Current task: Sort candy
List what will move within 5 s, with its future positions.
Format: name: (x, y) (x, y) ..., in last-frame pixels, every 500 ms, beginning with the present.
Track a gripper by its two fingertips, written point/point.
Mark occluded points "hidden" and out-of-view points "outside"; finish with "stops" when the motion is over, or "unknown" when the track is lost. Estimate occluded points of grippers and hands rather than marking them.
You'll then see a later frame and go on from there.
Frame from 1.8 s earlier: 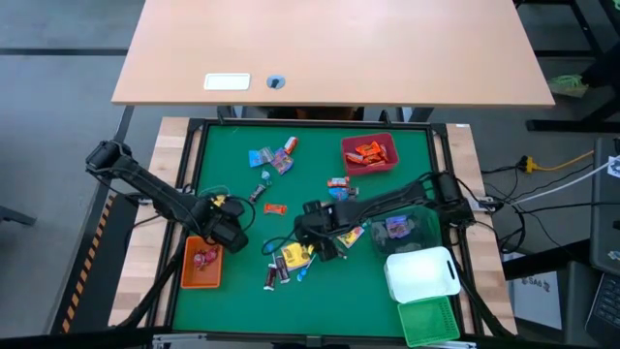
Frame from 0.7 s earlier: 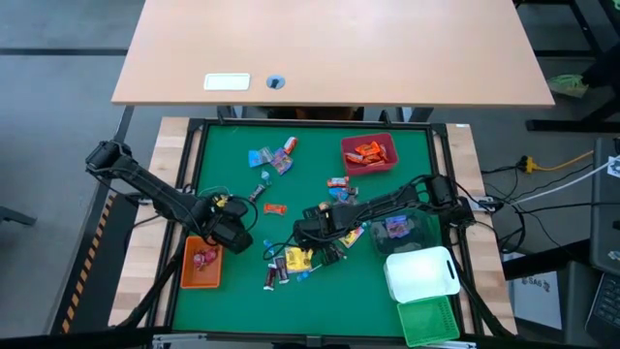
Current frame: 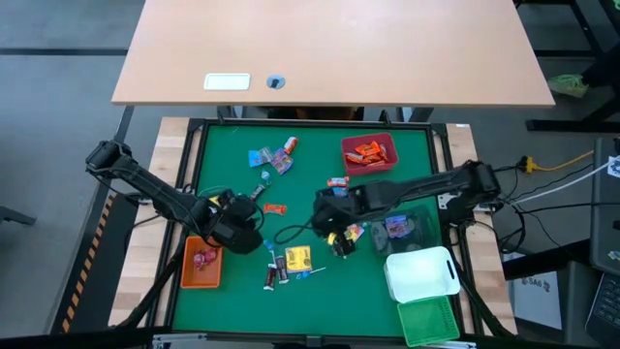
yellow candy packet: (298, 259) (298, 259) (298, 259) (298, 259) (298, 259) (298, 259) (298, 259) (297, 256) (293, 248) (272, 226) (229, 210)
robot's left gripper: (257, 214)/(260, 219) (270, 211)/(273, 217) (271, 210)/(274, 216) (271, 211)/(274, 216) (272, 211)/(274, 217) (295, 230)/(296, 244) (293, 250)/(293, 262) (292, 256)/(292, 260) (290, 249)/(290, 249) (266, 226)/(266, 226) (216, 210)/(216, 210)
robot's right gripper: (321, 229)/(321, 229) (361, 225)/(361, 225) (393, 230)/(393, 230) (396, 231)/(396, 229) (396, 235)/(397, 224) (396, 235)/(396, 224) (396, 235)/(396, 224) (396, 236)/(397, 225) (391, 238)/(391, 227) (367, 236)/(368, 225) (360, 238)/(361, 226)

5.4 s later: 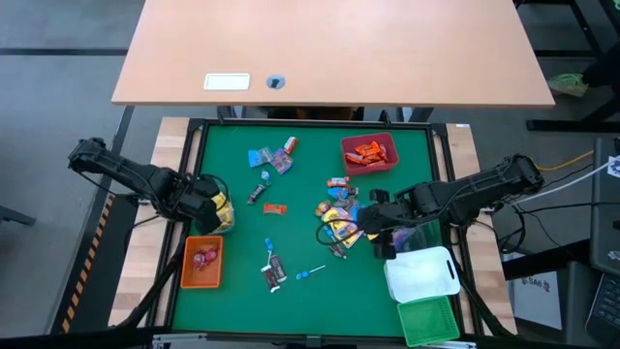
robot's left gripper: (211, 207)/(212, 208) (209, 206)/(213, 212) (238, 181)/(245, 188) (252, 154)/(261, 158) (257, 163)/(267, 166) (260, 170)/(270, 171) (261, 176)/(272, 177) (265, 178)/(272, 179) (276, 177)/(279, 177) (262, 213)/(264, 215) (209, 245)/(211, 247)
robot's right gripper: (366, 236)/(365, 225) (375, 224)/(375, 213) (376, 221)/(375, 209) (382, 218)/(381, 206) (384, 215)/(381, 204) (384, 215)/(381, 204) (384, 215)/(381, 205) (383, 216)/(380, 205) (377, 217)/(374, 206) (355, 221)/(352, 210) (314, 191)/(313, 180)

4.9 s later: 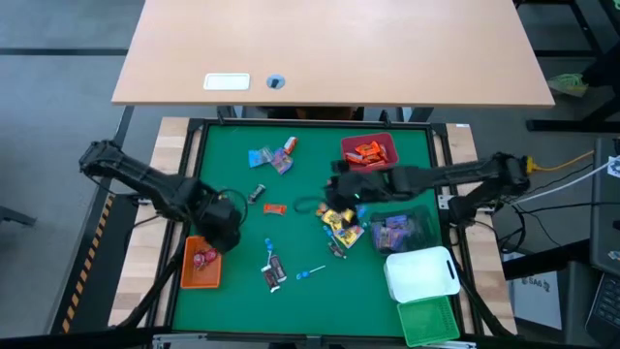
blue candy packet: (261, 157) (261, 157) (261, 157) (261, 157) (261, 157) (261, 157) hidden hidden hidden hidden (288, 175)
robot's left gripper: (214, 241)/(216, 243) (199, 250)/(203, 256) (208, 242)/(214, 250) (223, 229)/(229, 236) (242, 178)/(249, 185) (256, 157)/(262, 162) (261, 158)/(267, 164) (264, 162)/(266, 163) (275, 161)/(276, 161) (279, 179)/(279, 179) (283, 190)/(283, 190)
robot's right gripper: (322, 199)/(321, 187) (293, 164)/(295, 154) (286, 162)/(289, 154) (284, 164)/(288, 157) (283, 165)/(287, 157) (283, 165)/(287, 157) (283, 167)/(287, 159) (283, 167)/(287, 159) (283, 167)/(286, 159) (282, 185)/(281, 175) (290, 187)/(289, 178)

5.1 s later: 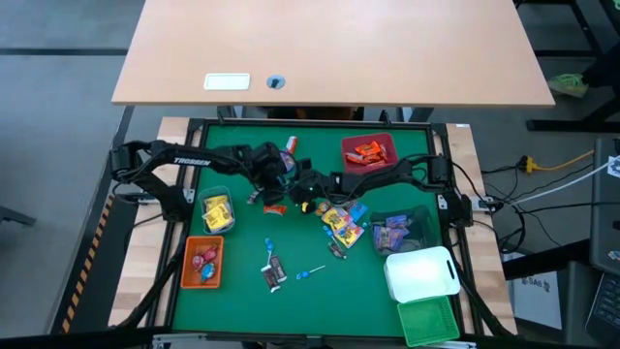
blue candy packet: (288, 175) (290, 177) (312, 183) (347, 192) (382, 202) (385, 215) (388, 229) (390, 238) stops
robot's left gripper: (284, 190)/(284, 190) (285, 191)/(285, 192) (284, 182)/(286, 189) (286, 176)/(288, 182) (289, 166)/(292, 172) (288, 163)/(291, 170) (287, 163)/(291, 170) (287, 159)/(291, 166) (287, 164)/(291, 169) (289, 168)/(291, 171) (294, 175)/(294, 175)
robot's right gripper: (290, 186)/(289, 178) (291, 183)/(291, 183) (309, 186)/(309, 185) (364, 199)/(364, 199) (394, 203)/(394, 203) (402, 219)/(403, 219) (403, 221)/(404, 217) (389, 211)/(390, 203) (376, 209)/(377, 200) (371, 208)/(371, 199) (363, 204)/(362, 194)

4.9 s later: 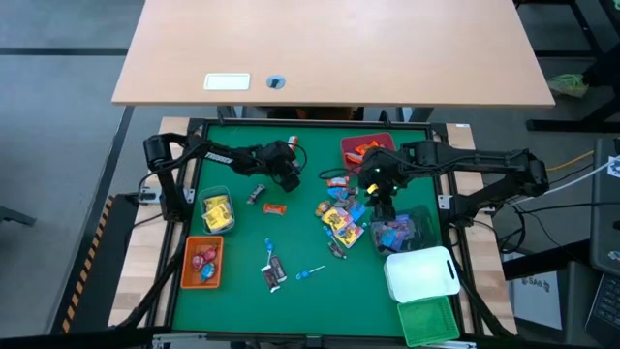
purple candy packet: hidden hidden (326, 193) (330, 194) (332, 195) (345, 204) (368, 220) (381, 230) (382, 234) stops
robot's left gripper: (293, 173)/(293, 173) (301, 180)/(301, 180) (320, 196)/(320, 196) (328, 202)/(328, 203) (328, 202)/(328, 202) (329, 199)/(329, 199) (328, 188)/(329, 194) (328, 188)/(329, 194) (323, 169)/(326, 174) (306, 144)/(312, 151) (287, 133)/(296, 139)
robot's right gripper: (365, 206)/(364, 197) (354, 195)/(353, 185) (345, 196)/(343, 186) (338, 205)/(334, 196) (332, 203)/(330, 196) (335, 200)/(335, 200) (370, 213)/(370, 213) (397, 230)/(397, 230) (398, 233)/(398, 228) (398, 237)/(397, 223) (397, 235)/(397, 221)

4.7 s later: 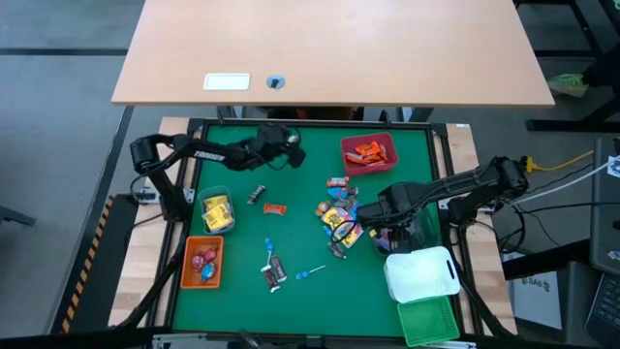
orange candy bar: (292, 144) (292, 144) (292, 144) (293, 143) (295, 144) (303, 150) (322, 157) (349, 157) (354, 159) (357, 160) (360, 162)
robot's left gripper: (292, 135)/(301, 142) (289, 138)/(298, 144) (289, 145)/(297, 151) (290, 151)/(296, 154) (292, 152)/(292, 152) (301, 159)/(301, 159) (317, 173)/(317, 173) (345, 165)/(345, 165) (353, 150)/(353, 150) (355, 154)/(355, 154) (354, 153)/(356, 158)
robot's right gripper: (397, 236)/(397, 221) (397, 236)/(396, 221) (392, 237)/(391, 223) (391, 237)/(390, 223) (391, 237)/(390, 223) (391, 237)/(390, 223) (391, 237)/(390, 223) (386, 238)/(384, 224) stops

